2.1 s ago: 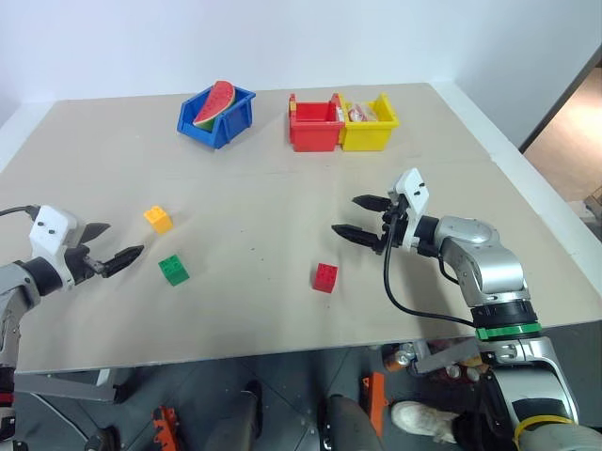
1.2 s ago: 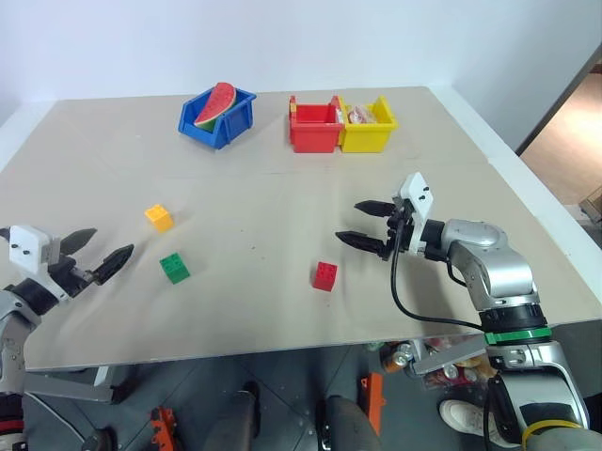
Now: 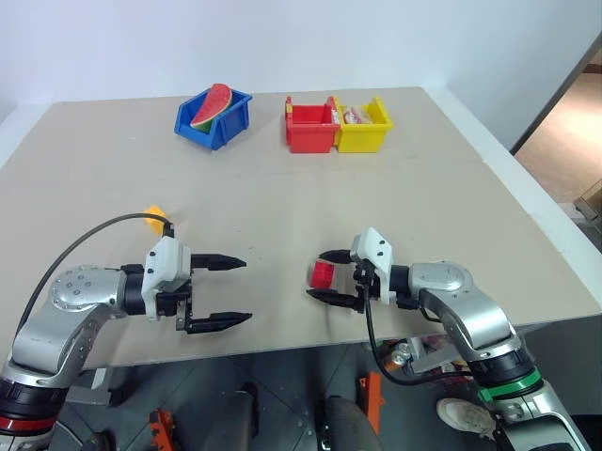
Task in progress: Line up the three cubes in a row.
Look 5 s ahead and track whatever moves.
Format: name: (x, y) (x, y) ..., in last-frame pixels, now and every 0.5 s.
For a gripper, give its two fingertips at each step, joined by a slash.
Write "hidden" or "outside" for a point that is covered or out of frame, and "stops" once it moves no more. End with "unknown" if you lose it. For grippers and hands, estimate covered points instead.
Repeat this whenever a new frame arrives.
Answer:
red cube: (323, 275) (320, 276) (297, 248) (293, 260) (293, 260) (293, 260) (293, 260) (293, 260) (291, 260) stops
green cube: hidden hidden hidden (167, 269) (167, 269) (167, 269) (167, 269) (167, 269) (164, 269) (166, 269) (194, 270)
left gripper: (247, 264)/(253, 315) (248, 268)/(256, 319) (236, 272)/(247, 320) (219, 271)/(236, 314) (222, 263)/(239, 308) (204, 248)/(226, 287) (138, 210)/(175, 234) (142, 233)/(170, 263) (152, 245)/(175, 272) (161, 259)/(183, 280) (190, 260)/(207, 278)
right gripper: (318, 256)/(306, 291) (315, 262)/(308, 280) (289, 234)/(286, 255) (283, 247)/(283, 269) (283, 247)/(283, 268) (280, 231)/(282, 269) (273, 202)/(267, 246) (270, 203)/(263, 247) (267, 209)/(262, 253) (270, 213)/(267, 259) (276, 215)/(273, 260)

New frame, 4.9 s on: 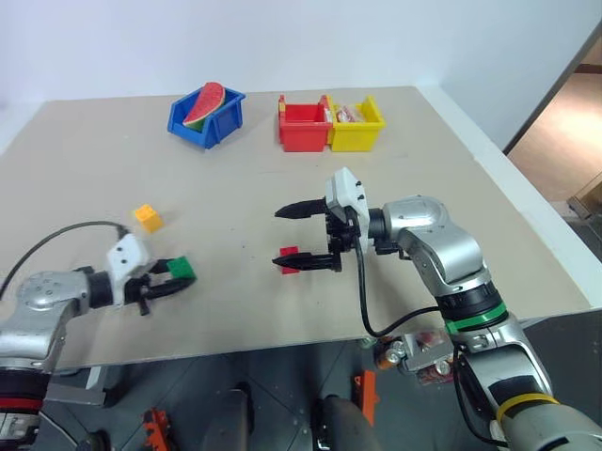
green cube: (182, 271) (244, 268) stops
yellow cube: (146, 219) (144, 219) (144, 219) (144, 219) (144, 219) (145, 218) (146, 217) (144, 217) (144, 217) (153, 218) (171, 238)
left gripper: (177, 260)/(196, 278) (241, 256)/(254, 279) (242, 255)/(253, 281) (244, 254)/(252, 283) (231, 244)/(237, 281) (166, 212)/(188, 238) (112, 183)/(146, 200) (125, 201)/(154, 217) (139, 211)/(166, 225) (149, 211)/(167, 222) (167, 230)/(183, 244)
right gripper: (275, 215)/(272, 260) (280, 212)/(276, 258) (283, 214)/(278, 259) (285, 215)/(281, 260) (287, 216)/(282, 260) (287, 217)/(284, 261) (288, 217)/(284, 260) (294, 218)/(292, 261) stops

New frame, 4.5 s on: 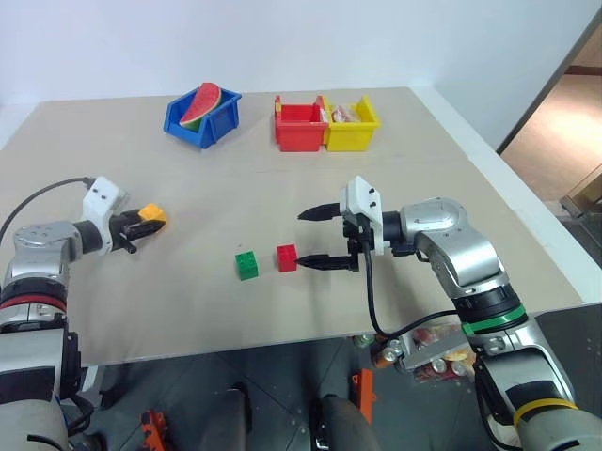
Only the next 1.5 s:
yellow cube: (153, 218) (171, 238) (188, 258) (202, 274)
left gripper: (149, 211)/(167, 222) (167, 230)/(183, 244) (186, 249)/(199, 267) (200, 264)/(212, 285)

